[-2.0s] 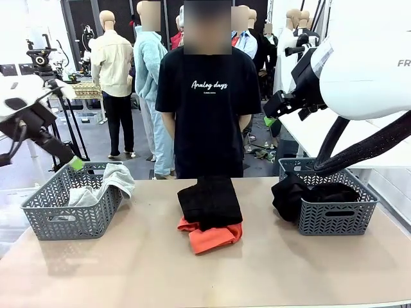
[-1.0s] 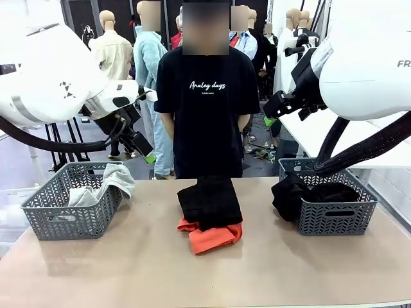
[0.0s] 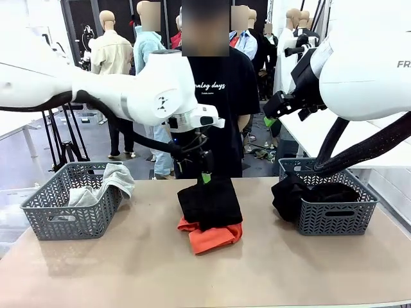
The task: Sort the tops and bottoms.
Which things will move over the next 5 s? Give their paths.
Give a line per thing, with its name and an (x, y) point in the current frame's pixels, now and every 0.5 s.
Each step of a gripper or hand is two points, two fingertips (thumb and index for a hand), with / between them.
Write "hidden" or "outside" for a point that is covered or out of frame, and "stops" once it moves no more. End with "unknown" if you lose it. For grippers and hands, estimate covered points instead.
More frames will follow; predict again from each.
robot's left gripper: (206, 181)/(185, 171) (208, 180)/(187, 170) (215, 193)/(190, 189) (224, 193)/(198, 190) (223, 189)/(197, 189) (222, 188)/(197, 191) (224, 193)/(200, 196) (223, 197)/(204, 199) (216, 198)/(209, 199) (212, 200)/(211, 200) (211, 195)/(210, 195)

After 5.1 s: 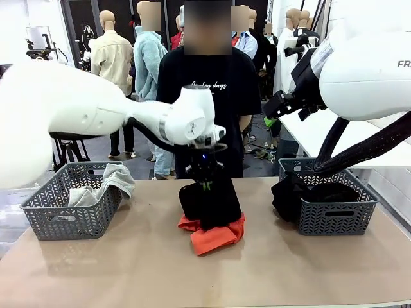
black shorts: (210, 202) (179, 175) (181, 158) (183, 141) (183, 130) (179, 131) (187, 132) stops
hand on the right: outside outside outside outside outside outside outside (281, 143)/(287, 147) (300, 125)/(309, 132) (298, 126)/(306, 135) (297, 125)/(305, 134)
robot's left gripper: (207, 187)/(206, 188) (181, 143)/(179, 143) (182, 145)/(181, 146) (172, 82)/(171, 83) (182, 77)/(181, 77) stops

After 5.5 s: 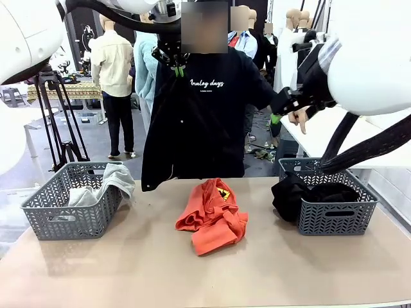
black shorts: (182, 132) (192, 132) (230, 129) (230, 128) (277, 117) (290, 117) (279, 121) (298, 134) (317, 147) (315, 169) (315, 173)
hand on the left: outside outside (183, 167)/(183, 172) (187, 167)/(186, 172) (190, 167)/(189, 172) (191, 167)/(190, 172) (192, 167)/(191, 172) (193, 166)/(192, 171) (194, 165)/(193, 170) outside outside
hand on the right: (296, 124)/(304, 134) (298, 124)/(306, 133) (302, 123)/(310, 133) (303, 124)/(311, 135) (305, 122)/(312, 133) (305, 119)/(313, 129) (302, 122)/(309, 131) (282, 141)/(286, 149) (262, 160)/(263, 167) outside outside
robot's left gripper: (181, 76)/(179, 76) (190, 75)/(189, 75) (230, 65)/(229, 66) (230, 69)/(229, 70) (277, 51)/(276, 52) (293, 48)/(292, 50) (290, 50)/(289, 51) (302, 53)/(302, 54) (330, 80)/(329, 81) (334, 113)/(333, 114) (330, 121)/(330, 122)
robot's right gripper: (309, 115)/(276, 118) (398, 96)/(354, 94) (398, 111)/(355, 104) (402, 106)/(359, 99) stops

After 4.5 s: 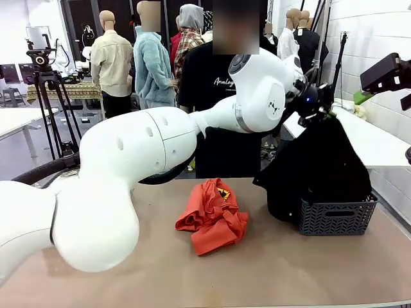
black shorts: (315, 169) (315, 173) (310, 181) (304, 190) stops
robot's left gripper: (334, 113)/(333, 114) (330, 121)/(330, 122) (341, 146)/(340, 147) (333, 183)/(332, 183) (326, 195)/(325, 196) (328, 194)/(325, 196) (336, 174)/(322, 184) (339, 154)/(315, 172) stops

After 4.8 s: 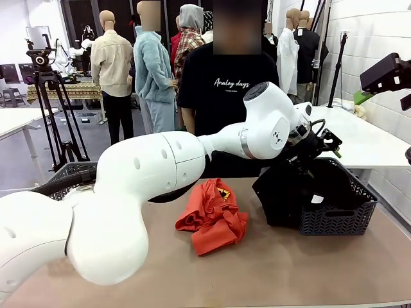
robot's left gripper: (339, 156)/(315, 174) (331, 148)/(306, 165) (302, 122)/(275, 136) (274, 84)/(246, 98) (279, 90)/(252, 104) (240, 86)/(213, 95) (222, 78)/(194, 85) (227, 83)/(199, 90) (198, 95)/(170, 98) (164, 64)/(138, 70) (151, 49)/(125, 54)

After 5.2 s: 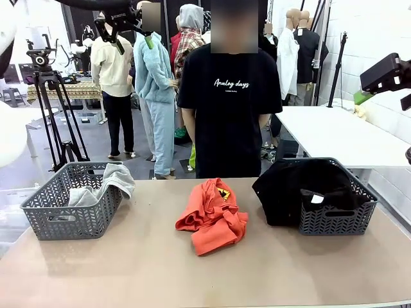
robot's left gripper: (152, 50)/(126, 55) (136, 60)/(109, 62) (106, 55)/(78, 52) (101, 81)/(73, 81) (98, 89)/(70, 90) (93, 113)/(64, 115) (73, 148)/(43, 157) (75, 146)/(51, 151) (74, 163)/(52, 164) (74, 157)/(52, 158) (74, 157)/(52, 159)
robot's right gripper: (402, 106)/(359, 99) (402, 106)/(359, 99) (402, 106)/(359, 99) (402, 106)/(359, 100) (402, 106)/(359, 100) (403, 106)/(359, 100) (403, 106)/(359, 100) (403, 106)/(359, 100) (403, 106)/(359, 100) (361, 127)/(324, 121) (293, 164)/(267, 163)

